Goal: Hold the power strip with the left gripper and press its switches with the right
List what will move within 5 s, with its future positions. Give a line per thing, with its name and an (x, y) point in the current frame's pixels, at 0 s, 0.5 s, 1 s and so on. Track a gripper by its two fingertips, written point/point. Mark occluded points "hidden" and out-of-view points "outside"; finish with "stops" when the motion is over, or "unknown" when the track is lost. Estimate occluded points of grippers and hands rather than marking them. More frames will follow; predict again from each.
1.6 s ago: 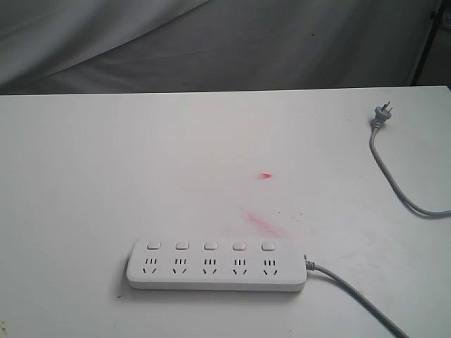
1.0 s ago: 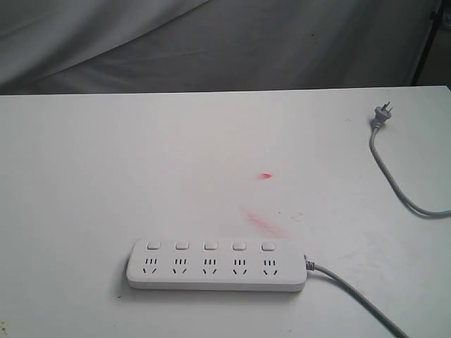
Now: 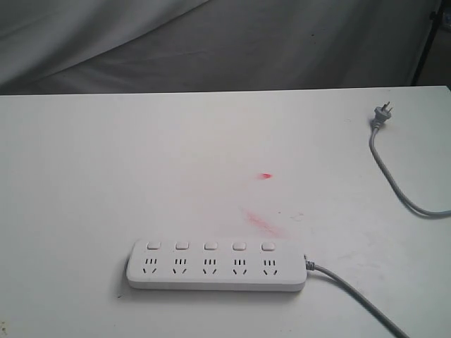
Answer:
left gripper: outside (49, 82)/(49, 88) (47, 102)/(47, 108) (45, 136)/(45, 142) (43, 170)/(43, 176) (40, 184)/(39, 192) (36, 192)/(35, 204) (32, 201)/(30, 215) (45, 195)/(36, 243) (74, 205)/(58, 267) (112, 220)/(94, 279)

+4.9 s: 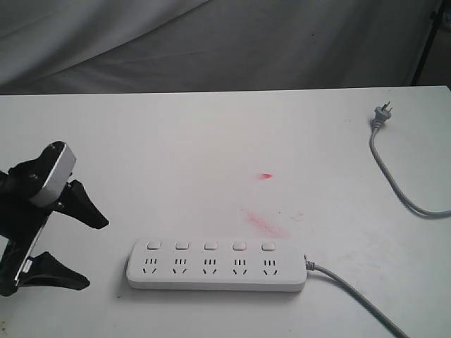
left gripper: (108, 223)/(89, 284) (130, 207)/(116, 262) (141, 208)/(128, 258) (153, 222)/(139, 272) (156, 234)/(142, 282) stops

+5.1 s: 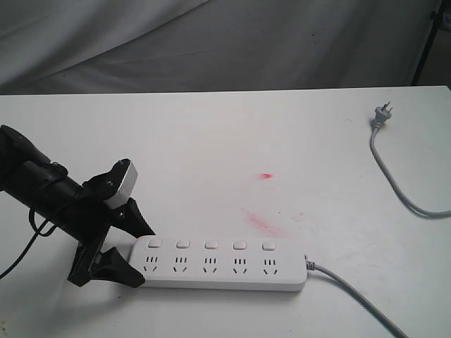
right gripper: outside outside outside outside outside outside outside outside outside (292, 50)/(293, 57) (254, 89)/(254, 103)

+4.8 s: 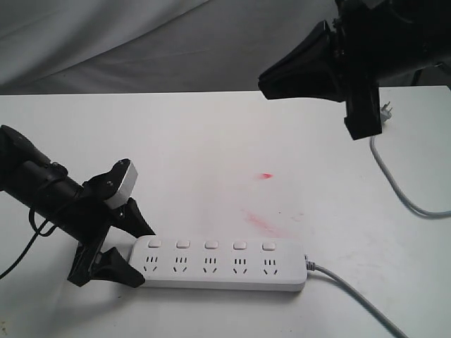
right gripper: (260, 80)/(261, 88) (246, 103)/(242, 126) (238, 114)/(224, 152) (233, 117)/(213, 160) (220, 142)/(207, 169) (207, 166)/(202, 179) (190, 193)/(189, 196) (166, 223)/(165, 226) (149, 228)/(148, 231) (145, 233)/(144, 236) (147, 237)/(147, 240)

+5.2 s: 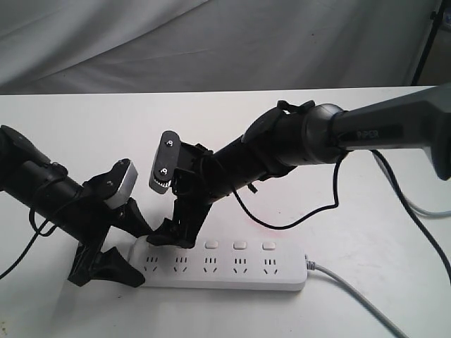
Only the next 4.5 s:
right gripper: (148, 237)/(147, 240) (143, 237)/(143, 240) (140, 237)/(139, 240) (141, 236)/(140, 239) (142, 234)/(141, 237) (139, 226)/(139, 229) (153, 220)/(151, 223) (167, 218)/(166, 220) (173, 219)/(172, 221) (174, 223)/(173, 226)

